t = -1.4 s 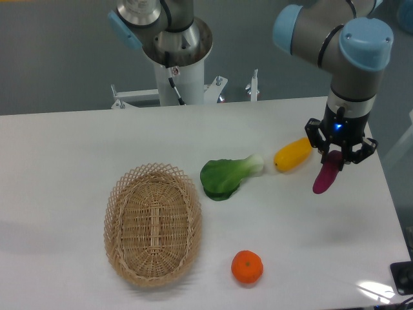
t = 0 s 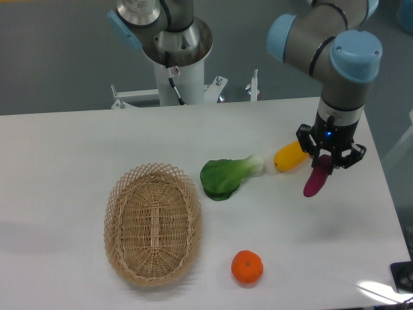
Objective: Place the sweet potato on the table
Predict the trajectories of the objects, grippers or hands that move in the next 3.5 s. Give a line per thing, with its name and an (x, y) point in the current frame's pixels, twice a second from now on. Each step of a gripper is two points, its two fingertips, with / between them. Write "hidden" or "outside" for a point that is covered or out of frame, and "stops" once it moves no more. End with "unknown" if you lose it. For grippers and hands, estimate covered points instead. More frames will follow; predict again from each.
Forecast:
purple sweet potato: (318, 176) (309, 204) (291, 218) (276, 220) (272, 220) stops
gripper: (326, 168)/(315, 164) (325, 195)/(313, 190) (298, 212)/(287, 208) (281, 211)/(271, 206) (295, 217)/(264, 204) (311, 217)/(276, 205) (348, 184)/(308, 171) (374, 145)/(336, 126)

